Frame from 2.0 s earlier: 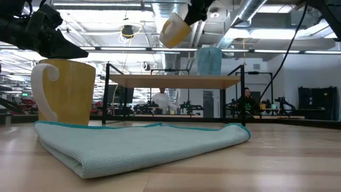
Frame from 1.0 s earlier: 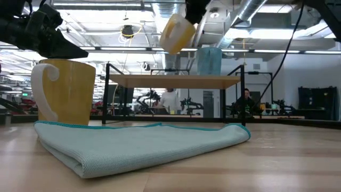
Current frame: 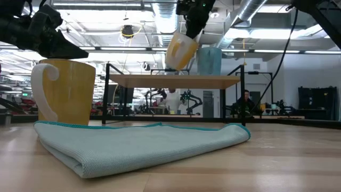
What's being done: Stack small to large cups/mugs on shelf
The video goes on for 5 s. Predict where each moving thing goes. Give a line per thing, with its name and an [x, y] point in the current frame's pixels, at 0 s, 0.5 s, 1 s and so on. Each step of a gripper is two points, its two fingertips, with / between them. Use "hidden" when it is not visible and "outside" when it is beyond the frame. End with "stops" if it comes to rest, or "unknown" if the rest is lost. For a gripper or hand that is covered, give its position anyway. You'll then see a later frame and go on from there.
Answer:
small yellow mug: [181, 52] [174, 46] [173, 55] [173, 58] [171, 59] [168, 59] [166, 60] stops
robot's right gripper: [184, 45]/[184, 45] [178, 41]/[178, 41] [176, 48]/[176, 48] [177, 52]/[177, 52] [177, 52]/[177, 52] [173, 50]/[173, 51] [169, 48]/[169, 48] [166, 42]/[166, 43] [170, 44]/[170, 44] [170, 43]/[170, 44] [163, 36]/[162, 37]

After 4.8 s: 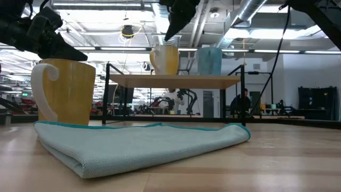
robot's right gripper: [166, 40]/[165, 40] [151, 27]/[151, 28] [142, 41]/[142, 41] [150, 53]/[150, 53] [159, 58]/[159, 58] [165, 61]/[165, 61] [155, 47]/[155, 47] [158, 49]/[158, 49] [164, 53]/[164, 53] [163, 52]/[163, 52] [157, 33]/[157, 33]

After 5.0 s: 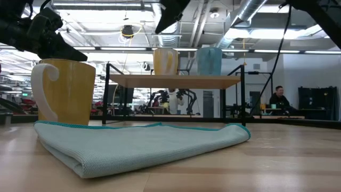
robot's right gripper: [157, 33]/[157, 33] [169, 42]/[169, 42] [178, 43]/[178, 43] [177, 40]/[177, 40] [172, 39]/[172, 39] [167, 47]/[167, 47] [167, 55]/[167, 55] [168, 53]/[168, 53] [167, 52]/[167, 52] [166, 51]/[166, 51] [169, 46]/[169, 46]

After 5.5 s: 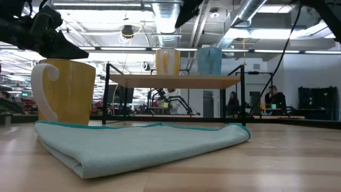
robot's left gripper: [88, 56]/[88, 56] [92, 36]/[92, 36] [92, 35]/[92, 35] [92, 37]/[92, 37] [91, 38]/[91, 38] [91, 38]/[91, 38] [91, 43]/[91, 43] [91, 44]/[91, 44] [91, 46]/[91, 46] [91, 44]/[91, 44] [92, 36]/[92, 36]
robot's right gripper: [175, 28]/[175, 28] outside outside outside [263, 14]/[262, 16] [267, 25]/[267, 26] [264, 33]/[264, 35] [265, 42]/[265, 43] [266, 53]/[266, 54] [262, 57]/[261, 58] [261, 57]/[261, 58]

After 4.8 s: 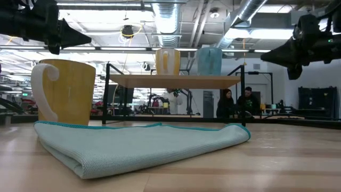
robot's left gripper: [91, 41]/[91, 41] [94, 44]/[94, 44] [93, 30]/[93, 30] [84, 6]/[84, 6] [79, 7]/[77, 1] [79, 14]/[76, 2] [82, 19]/[78, 8] [82, 48]/[78, 41] [81, 66]/[75, 62] [79, 85]/[72, 82] [76, 88]/[73, 87]

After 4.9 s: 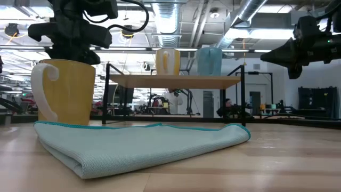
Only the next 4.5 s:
large yellow mug: [64, 94] [66, 90] [95, 55] [117, 35] [129, 44] [132, 52] [132, 56] stops
robot's left gripper: [78, 88]/[72, 86] [76, 87]/[76, 87] [97, 58]/[97, 57] [115, 28]/[115, 27] [131, 41]/[131, 41] [131, 47]/[132, 47] [131, 54]/[131, 53] [132, 55]/[132, 54] [134, 57]/[134, 57] [132, 58]/[132, 58]

